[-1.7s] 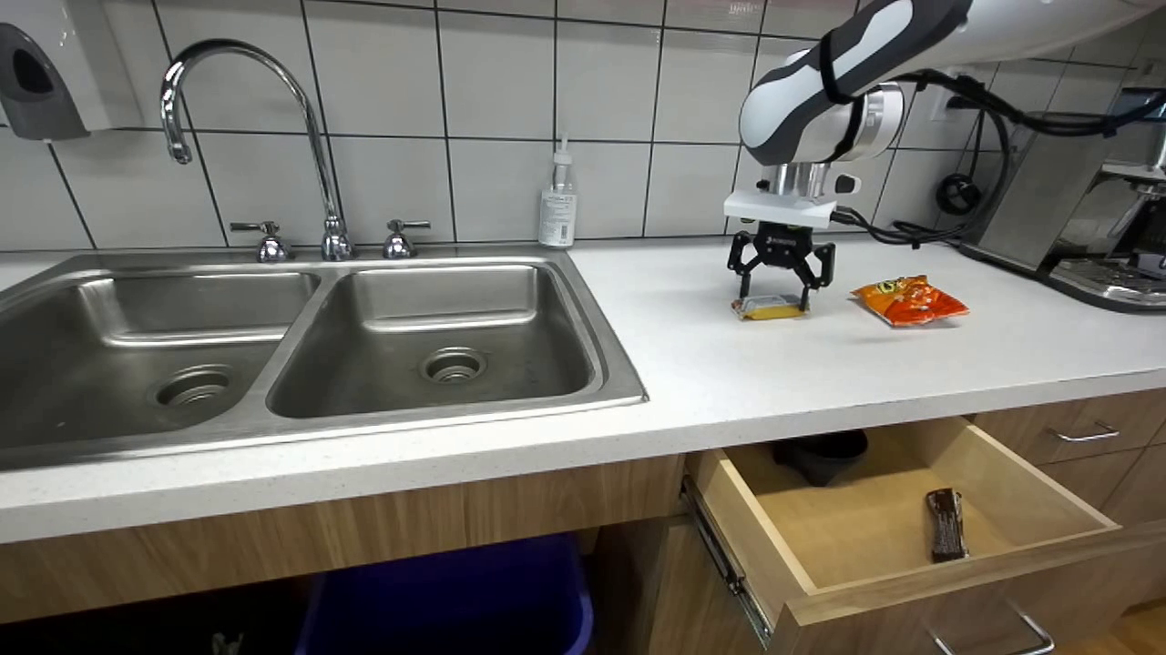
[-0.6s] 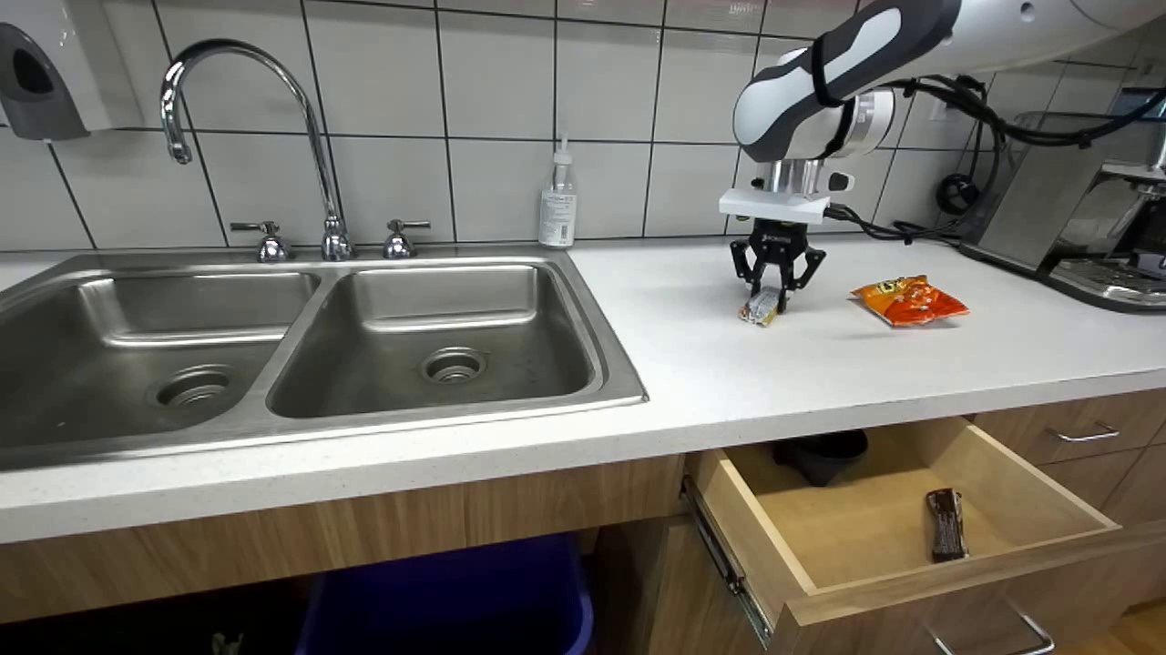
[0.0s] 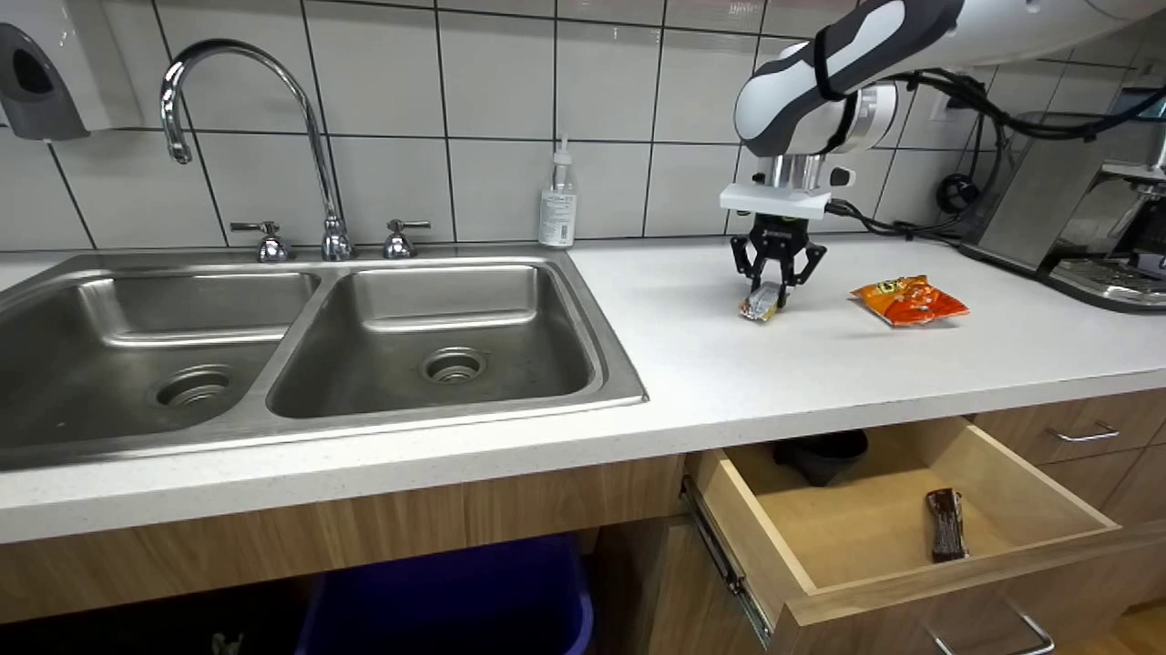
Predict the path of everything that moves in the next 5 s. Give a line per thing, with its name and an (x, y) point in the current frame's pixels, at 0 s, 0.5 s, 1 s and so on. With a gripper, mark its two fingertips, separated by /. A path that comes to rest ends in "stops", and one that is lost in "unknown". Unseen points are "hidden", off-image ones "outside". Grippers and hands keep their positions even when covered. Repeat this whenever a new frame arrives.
silver and yellow snack bar: (760, 302) (761, 298) (771, 305) (793, 321) (829, 348) (867, 383) (904, 421) (927, 456) (895, 506) (865, 553) (865, 553)
gripper: (781, 306)/(756, 301) (781, 300)/(756, 295) (788, 308)/(761, 302) (813, 326)/(783, 318) (851, 353)/(816, 344) (888, 388)/(849, 376) (924, 424)/(881, 411) (950, 457)/(904, 443) (970, 476)/(906, 457) (998, 476)/(889, 444) (1017, 491)/(902, 459)

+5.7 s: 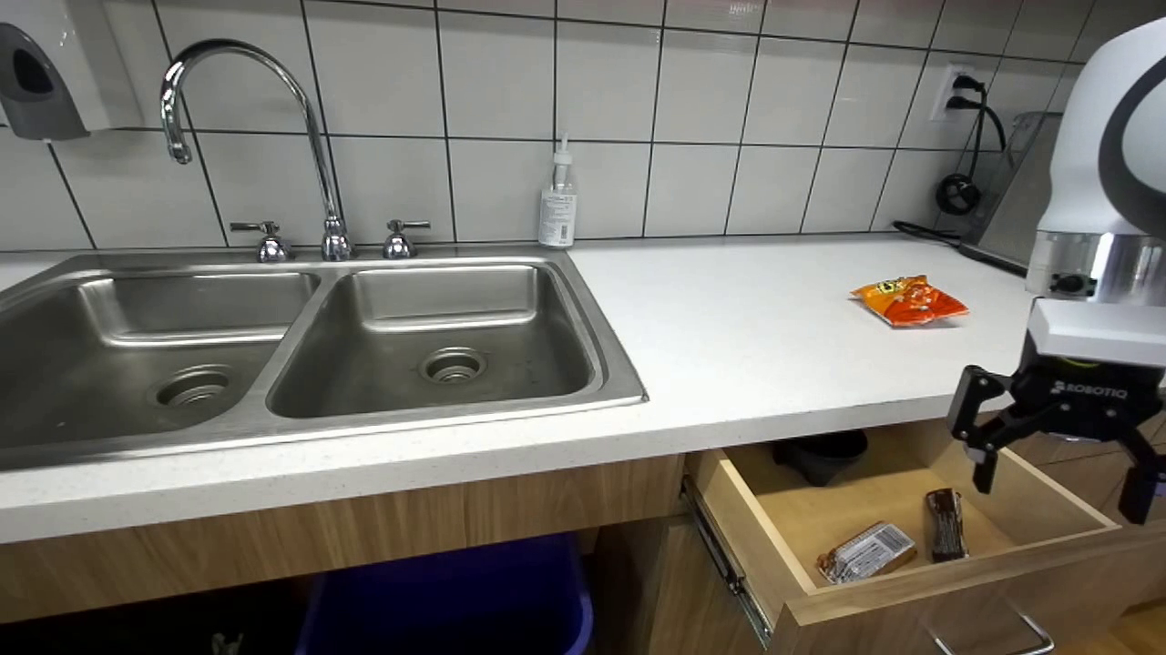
silver and yellow snack bar: (865, 553) (865, 553) (865, 553) (865, 553) (865, 553) (865, 553) (859, 546) (839, 522) (824, 503) (810, 487) (793, 466)
wooden drawer with metal handle: (906, 537) (906, 537) (906, 537) (906, 537) (906, 537) (906, 537) (901, 533) (882, 518) (867, 506) (854, 494) (838, 480)
black bowl: (820, 453) (820, 453) (820, 453) (820, 453) (820, 453) (820, 453) (815, 449) (799, 432) (787, 418) hidden hidden
dark brown wrapped bar: (946, 524) (946, 524) (946, 524) (946, 524) (946, 524) (946, 524) (939, 518) (915, 497) (899, 481) hidden hidden
gripper: (1121, 513)/(987, 490) outside/(1080, 527) outside/(1133, 568) outside/(1162, 609) outside/(1159, 647) outside/(1104, 649) (1124, 593)/(1021, 608) (1068, 555)/(972, 566) (1039, 534)/(946, 543) (1011, 512)/(923, 521) (978, 488)/(894, 494)

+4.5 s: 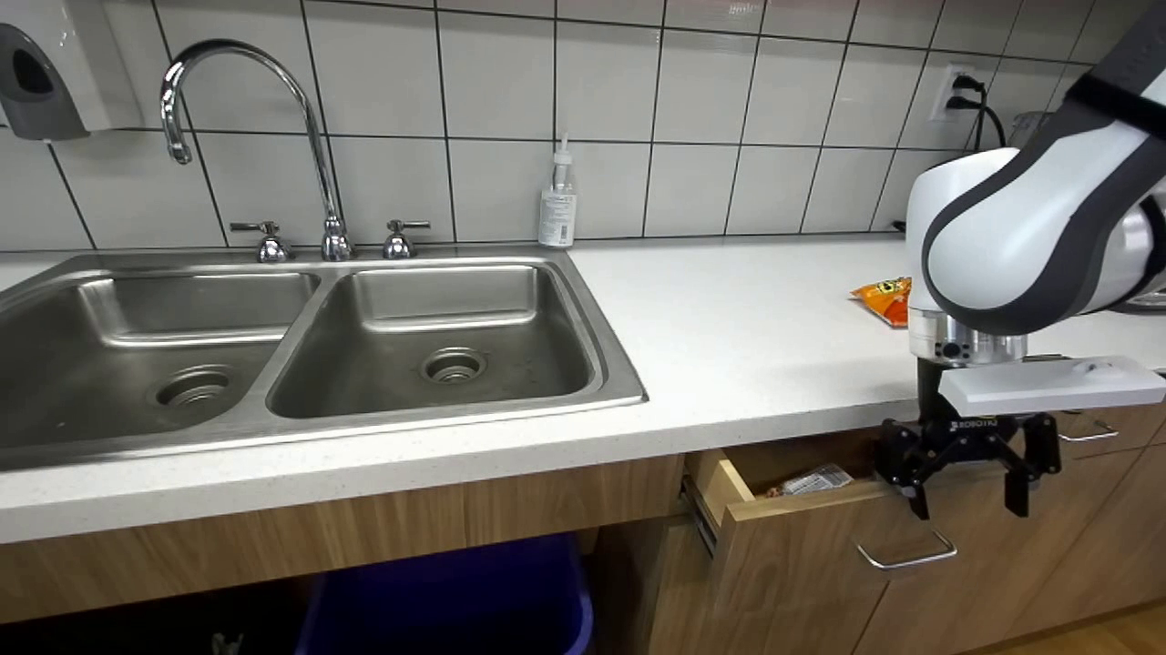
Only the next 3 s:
silver and yellow snack bar: (809, 486) (793, 466) hidden hidden hidden hidden hidden
wooden drawer with metal handle: (853, 493) (837, 480) (827, 469) stops
gripper: (1010, 511)/(921, 520) (976, 486)/(892, 492) (953, 473)/(872, 479) (950, 475)/(869, 479) (966, 463)/(881, 465) (1024, 440)/(930, 441) (1042, 436)/(944, 437)

